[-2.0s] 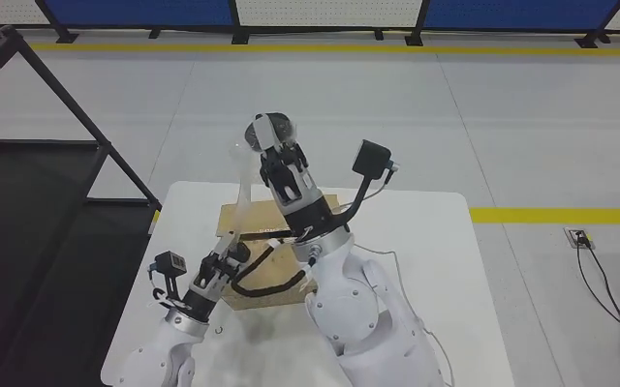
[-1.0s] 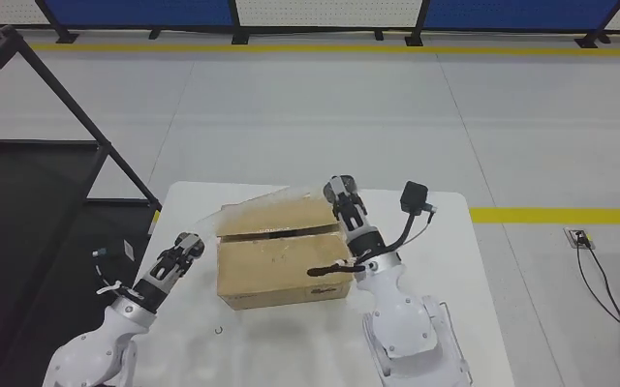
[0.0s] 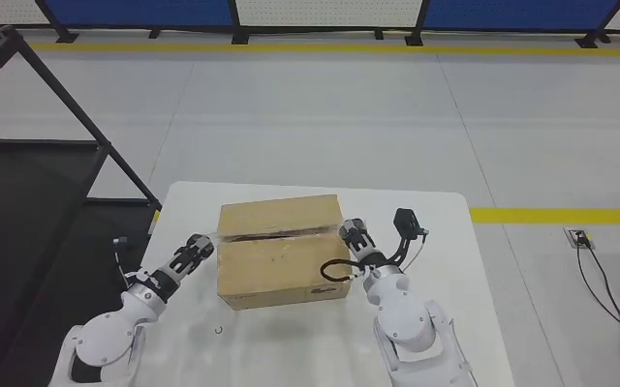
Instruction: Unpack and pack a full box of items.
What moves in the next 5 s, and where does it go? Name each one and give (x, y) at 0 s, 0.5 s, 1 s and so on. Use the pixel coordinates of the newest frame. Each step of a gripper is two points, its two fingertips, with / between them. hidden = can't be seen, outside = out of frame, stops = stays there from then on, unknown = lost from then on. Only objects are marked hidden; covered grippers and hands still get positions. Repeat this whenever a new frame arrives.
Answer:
robot's left gripper: (208, 237)/(208, 237) (205, 232)/(205, 232) (210, 241)/(210, 241) (214, 242)/(214, 242) (214, 239)/(214, 239) (214, 240)/(214, 240) (209, 240)/(210, 237) (192, 234)/(196, 226) (214, 231)/(214, 230) (228, 227)/(228, 227) (231, 229)/(231, 229)

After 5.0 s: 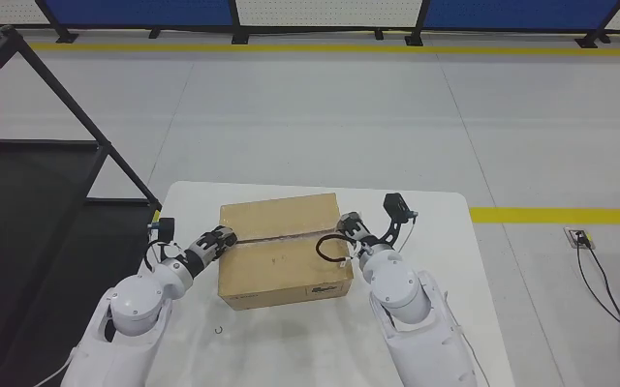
robot's left gripper: (231, 229)/(231, 229) (232, 229)/(232, 229) (231, 230)/(231, 229) (230, 231)/(230, 231) (231, 231)/(231, 231) (229, 230)/(229, 230) (228, 229)/(228, 229) (208, 217)/(208, 216) (180, 239)/(180, 239) (205, 242)/(205, 240) (211, 240)/(211, 240)
robot's right gripper: (343, 215)/(343, 215) (341, 208)/(350, 220) (336, 201)/(361, 229) (332, 195)/(363, 224) (343, 191)/(375, 220) (360, 185)/(389, 216) (375, 207)/(394, 236) (367, 222)/(383, 246) (364, 223)/(376, 241) (365, 225)/(377, 242) (364, 228)/(369, 236)

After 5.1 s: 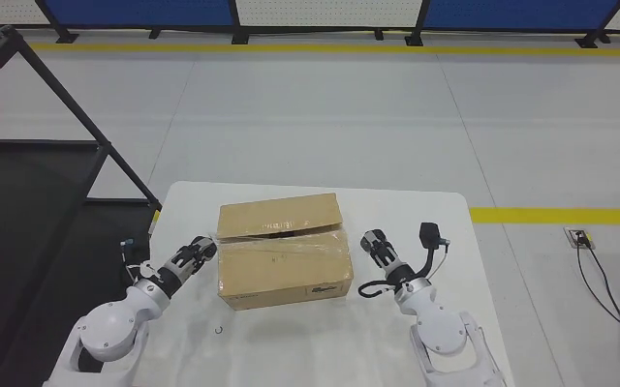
robot's left gripper: (211, 239)/(211, 239) (204, 236)/(204, 235) (192, 240)/(192, 239) (207, 257)/(208, 229) (214, 245)/(214, 228) (213, 232)/(213, 232) (205, 236)/(205, 236) stops
robot's right gripper: (365, 230)/(366, 232) (373, 232)/(373, 233) (352, 211)/(352, 211) (336, 205)/(336, 205) (324, 205)/(325, 205) (324, 203)/(324, 203) (334, 202)/(334, 202) (336, 201)/(336, 201) (342, 200)/(342, 201) (351, 200)/(351, 200) (358, 204)/(358, 204)

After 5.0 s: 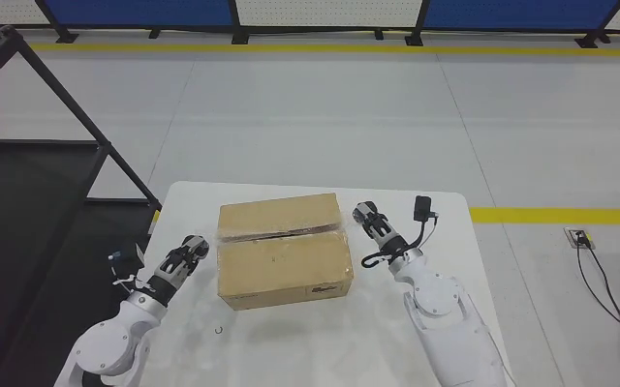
robot's right gripper: (358, 204)/(358, 204) (360, 207)/(360, 207) (354, 207)/(356, 212) (364, 196)/(370, 215) (378, 182)/(372, 196) (302, 223)/(302, 223) (306, 221)/(306, 221) (308, 221)/(308, 221) (303, 226)/(303, 226) (282, 229)/(282, 229) (278, 229)/(278, 229)

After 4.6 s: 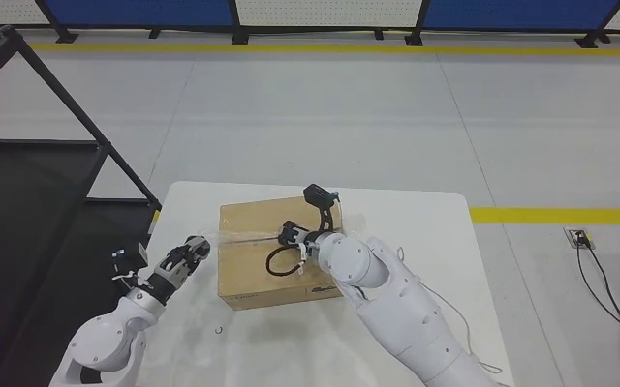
robot's left gripper: (204, 237)/(203, 236) (201, 240)/(200, 237) (197, 252)/(188, 226) (192, 240)/(173, 212) (170, 246)/(142, 219) (144, 259)/(110, 235) (155, 252)/(125, 227) (211, 240)/(196, 212) (215, 240)/(205, 209) (199, 244)/(184, 212) (198, 246)/(182, 215)
robot's right gripper: (279, 229)/(280, 229) (279, 229)/(279, 229) (281, 229)/(281, 230) (274, 230)/(274, 230) (253, 234)/(253, 234) (230, 240)/(230, 240) (220, 226)/(220, 226) (316, 198)/(316, 198) (334, 226)/(334, 226) (327, 218)/(327, 218) (305, 220)/(305, 220)

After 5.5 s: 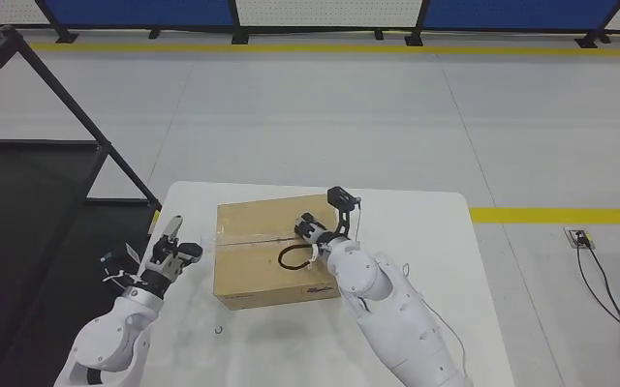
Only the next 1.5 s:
robot's right gripper: (297, 219)/(298, 219) (328, 216)/(328, 216) (346, 220)/(346, 220) (344, 225)/(344, 225)

